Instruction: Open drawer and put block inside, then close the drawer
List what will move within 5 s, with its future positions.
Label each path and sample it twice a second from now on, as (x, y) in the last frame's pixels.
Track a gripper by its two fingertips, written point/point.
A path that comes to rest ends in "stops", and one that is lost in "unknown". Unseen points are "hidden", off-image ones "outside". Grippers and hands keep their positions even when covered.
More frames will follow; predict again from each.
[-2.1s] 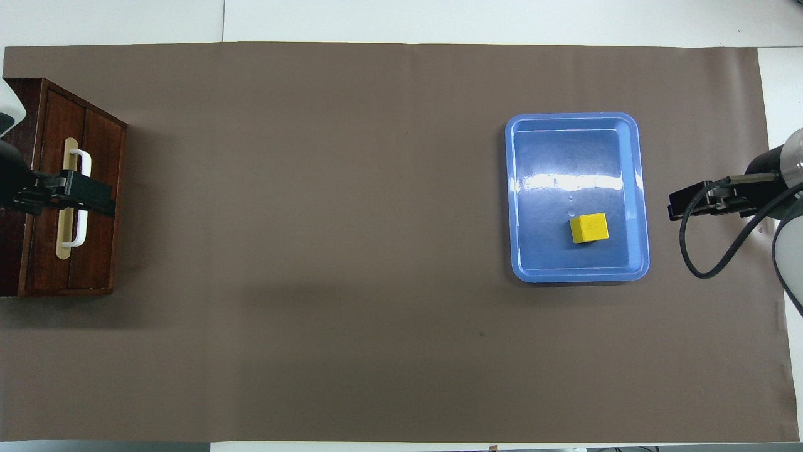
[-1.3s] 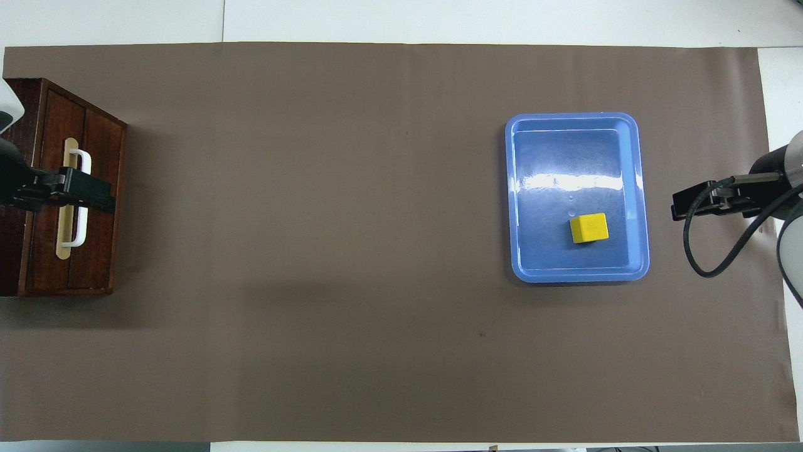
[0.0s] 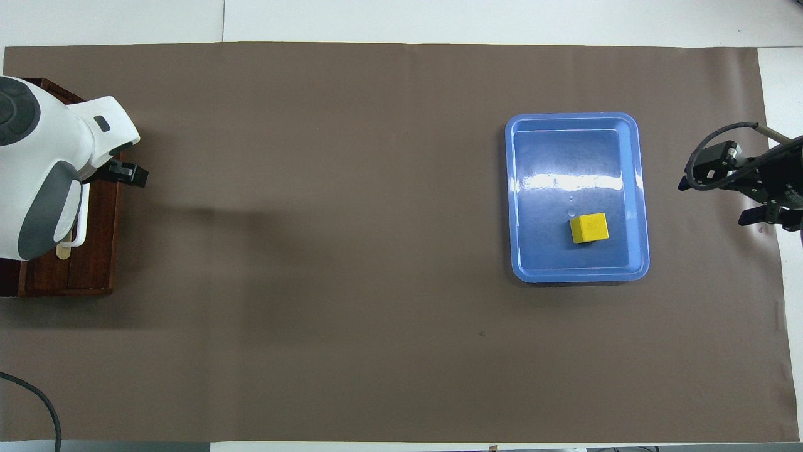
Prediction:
yellow block: (588, 227) (588, 227) (588, 227) (588, 227) (588, 227) (588, 227) (588, 227) (588, 227) (588, 227) (590, 223) (586, 197)
wooden drawer with white handle: (15, 192) (15, 192) (15, 192) (15, 192) (34, 192) (66, 192) (88, 192) (100, 192) stops
robot's left gripper: (128, 177)/(68, 163) (134, 188)/(76, 177) (129, 191)/(71, 179) (132, 193)/(75, 182) (153, 187)/(97, 179) (195, 185)/(140, 178) (213, 187)/(160, 181) (229, 189)/(176, 184) (223, 174)/(165, 172) (209, 157)/(149, 168) (179, 138)/(131, 180)
robot's right gripper: (742, 216)/(684, 186) (689, 210)/(668, 154) (660, 212)/(657, 160) (636, 232)/(630, 184) (623, 239)/(615, 194) (612, 243)/(604, 200) (597, 245)/(591, 202) (593, 248)/(587, 205) (591, 249)/(585, 211) (587, 242)/(584, 217) (597, 210)/(594, 183)

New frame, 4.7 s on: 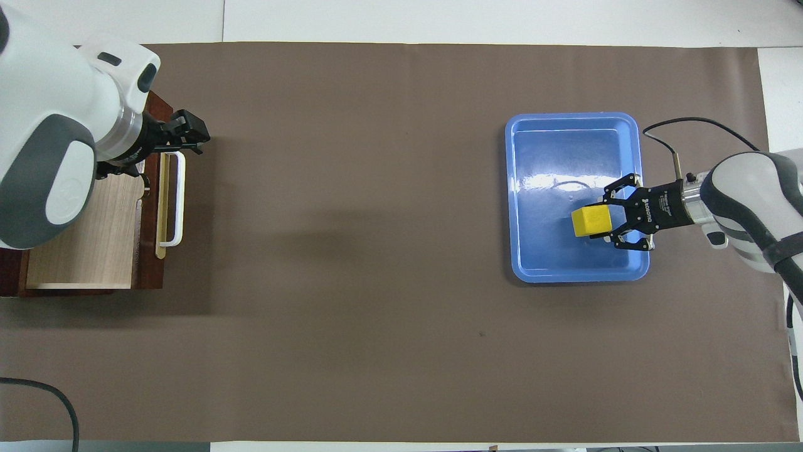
yellow block: (591, 221) (579, 183) (500, 173) (402, 184) (389, 188) (375, 193) hidden hidden (375, 200) (371, 200) (293, 181)
robot's left gripper: (194, 147)/(135, 169) (180, 135)/(144, 186) (184, 134)/(183, 195) (247, 141)/(257, 201) (327, 157)/(338, 214) (346, 169)/(358, 225) (361, 175)/(373, 230) (363, 178)/(374, 232) (361, 184)/(368, 221) (360, 187)/(365, 219) (301, 164)/(308, 199)
robot's right gripper: (590, 234)/(585, 209) (578, 199)/(574, 170) (498, 192)/(495, 161) (401, 205)/(402, 173) (375, 216)/(375, 185) (375, 213)/(375, 182) (375, 213)/(375, 182) (375, 213)/(375, 182) (374, 218)/(374, 187) (376, 218)/(376, 184) (441, 202)/(444, 148)

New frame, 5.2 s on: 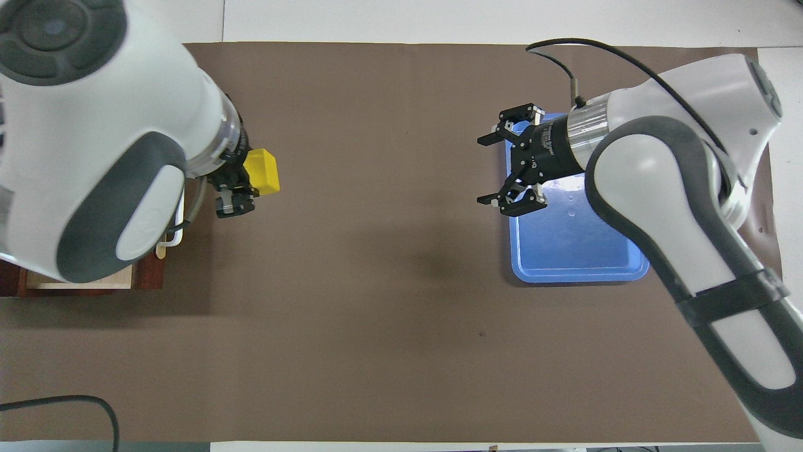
yellow block: (260, 172) (116, 168) (68, 172) (88, 180) (100, 189) (107, 196) (108, 197) (108, 197) (108, 197) (95, 196) hidden
wooden drawer with white handle: (103, 192) (103, 192) (103, 192) (103, 192) (103, 192) (103, 192) (103, 192) (103, 192) (103, 192) (92, 192) (38, 192)
robot's left gripper: (240, 156)/(246, 193) (104, 150)/(99, 187) (50, 152)/(46, 185) (83, 165)/(79, 196) (96, 176)/(93, 206) (98, 178)/(95, 208) (89, 148)/(84, 203) (171, 158)/(168, 212) (159, 163)/(157, 214) (143, 161)/(138, 212) (84, 161)/(79, 213)
robot's right gripper: (482, 198)/(483, 144) (597, 214)/(581, 159) (680, 235)/(637, 191) (737, 241)/(674, 217) (757, 226)/(689, 219) (758, 232)/(690, 225) stops

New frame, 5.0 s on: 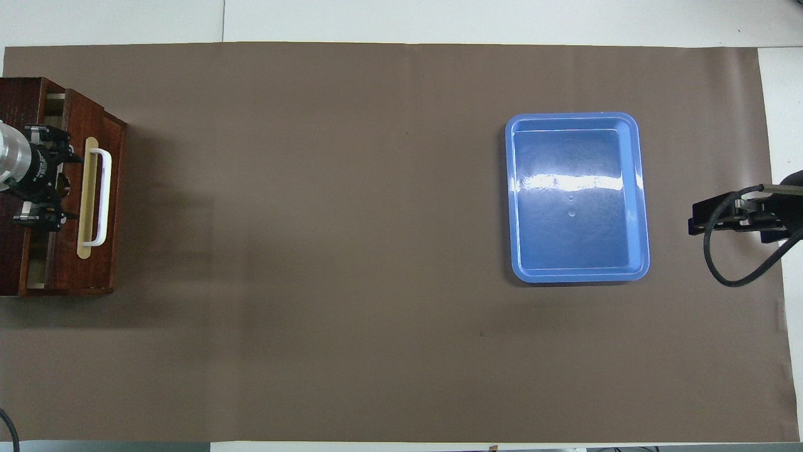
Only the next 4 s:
wooden drawer with white handle: (34, 192) (18, 192) stops
robot's left gripper: (75, 161)/(70, 213) (48, 164)/(43, 216) (35, 163)/(23, 218) (59, 195)/(4, 239) (98, 220)/(31, 237) (82, 228)/(14, 235) (84, 226)/(16, 232) (98, 223)/(29, 226) (100, 217)/(32, 219)
robot's right gripper: (761, 234)/(693, 227) (762, 234)/(694, 227) (762, 234)/(694, 227) (762, 234)/(694, 226) (777, 225)/(706, 222) (775, 227)/(704, 230) (774, 228)/(704, 231) stops

